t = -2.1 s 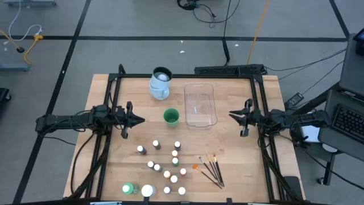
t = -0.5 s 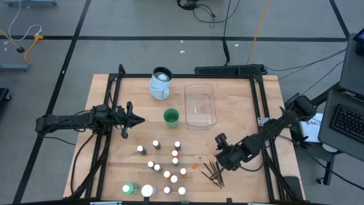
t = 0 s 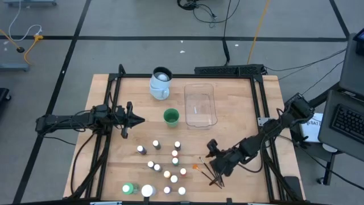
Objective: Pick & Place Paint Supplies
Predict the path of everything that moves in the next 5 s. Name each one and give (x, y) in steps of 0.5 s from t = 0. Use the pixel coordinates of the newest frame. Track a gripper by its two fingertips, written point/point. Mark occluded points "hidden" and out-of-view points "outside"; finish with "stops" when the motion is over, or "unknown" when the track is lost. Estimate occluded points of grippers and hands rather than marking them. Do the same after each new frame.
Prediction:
long black paintbrush with tan bristles: (220, 171) (220, 171) (220, 171) (220, 171) (220, 171) (221, 169) (227, 166) (235, 161) (236, 159) (234, 157) (227, 155)
thin black paintbrush: (216, 171) (216, 171) (216, 171) (216, 171) (216, 171) (218, 169) (220, 165) stops
orange fan paintbrush: (208, 177) (208, 177) (208, 177) (208, 177) (208, 176) (211, 174) (216, 169) stops
robot's right gripper: (208, 163)/(206, 157) (202, 162)/(201, 156) (205, 176)/(203, 170) (207, 186)/(207, 186) (212, 185)/(212, 185) (221, 174)/(221, 174) (223, 171)/(223, 171) (222, 149)/(222, 149) (228, 146)/(231, 140) (228, 151)/(231, 145) (231, 147)/(231, 147)

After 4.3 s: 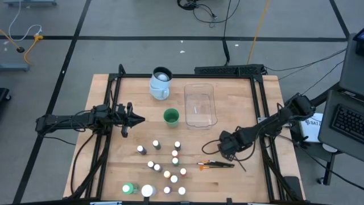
long black paintbrush with tan bristles: (237, 158) (229, 156) (222, 153) (214, 149) (202, 139) (188, 134) (187, 143) (189, 144) (181, 140) (179, 137) (177, 133)
robot's left gripper: (145, 119)/(145, 120) (145, 119)/(145, 120) (145, 119)/(145, 120) (145, 118)/(144, 118) (144, 111)/(144, 112) (150, 121)/(150, 122) (172, 136)/(172, 137) (182, 128)/(181, 137) (183, 127)/(181, 136) (182, 130)/(182, 132) (181, 130)/(181, 130)
robot's right gripper: (229, 148)/(232, 142) (231, 149)/(232, 146) (226, 146)/(226, 146) (204, 145)/(204, 145) (197, 133)/(197, 133) (194, 140)/(194, 140) (195, 154)/(195, 154) (195, 157)/(195, 157) (184, 153)/(184, 153) (182, 149)/(182, 149) (184, 141)/(184, 141)

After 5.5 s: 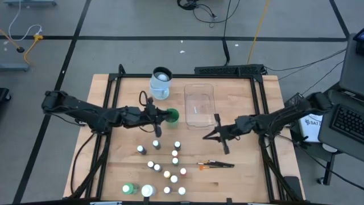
robot's left gripper: (173, 113)/(173, 113) (174, 107)/(174, 107) (176, 109)/(176, 109) (176, 110)/(176, 110) (175, 110)/(175, 111) (178, 110)/(178, 110) (177, 109)/(178, 112) (176, 106)/(179, 113) (146, 99)/(148, 103) (147, 109)/(147, 109) (149, 114)/(149, 114)
robot's right gripper: (204, 138)/(204, 138) (216, 136)/(216, 136) stops

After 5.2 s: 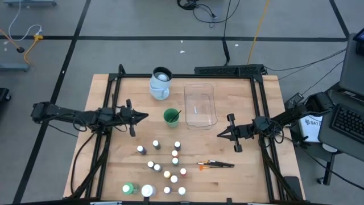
robot's right gripper: (217, 136)/(217, 136) (217, 136)/(217, 136) (215, 124)/(215, 124) (215, 124)/(215, 124) (215, 124)/(215, 124) (215, 123)/(215, 123) (215, 124)/(215, 124) (211, 135)/(211, 134) (231, 160)/(231, 159) (234, 163)/(234, 162) (232, 167)/(232, 162)

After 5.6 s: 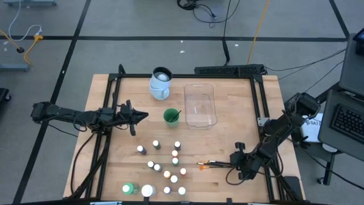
black paintbrush with white bristles: (216, 163) (220, 161) (224, 158) (216, 153) (201, 144) (189, 137) (184, 141) (182, 142) stops
thin black paintbrush: (221, 163) (222, 161) (222, 159) (220, 151) (217, 144) (214, 139) stops
robot's left gripper: (149, 114)/(149, 114) (149, 114)/(149, 114) (149, 113)/(149, 114) (149, 114)/(149, 115) (152, 125)/(151, 126) (173, 131)/(173, 133) (185, 135)/(185, 144) (187, 138)/(187, 143) stops
robot's right gripper: (231, 161)/(230, 157) (229, 157)/(229, 156) (229, 158)/(229, 158) (221, 153)/(221, 152) (206, 138)/(206, 138) (194, 133)/(194, 133) (187, 137)/(187, 137) (186, 139)/(186, 139) stops

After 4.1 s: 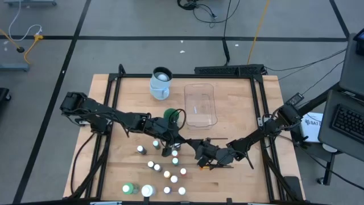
black paintbrush with white bristles: (182, 143) (182, 143) (182, 143) (182, 143) (183, 142) (190, 139) (202, 134) (214, 130) stops
robot's left gripper: (186, 142)/(186, 142) (186, 141)/(186, 141) (186, 141)/(186, 141) (187, 141)/(187, 141) (190, 138)/(190, 138) (188, 139)/(188, 139) (162, 135)/(162, 135) (156, 132)/(156, 133) stops
robot's right gripper: (186, 140)/(186, 140) (186, 140)/(185, 140) (186, 140)/(185, 139) (185, 140)/(185, 139) (182, 140)/(182, 138) (190, 130)/(191, 129) (209, 131)/(209, 130) (215, 135)/(215, 129) (222, 139)/(222, 134) (224, 138)/(224, 136) (219, 135)/(219, 135)

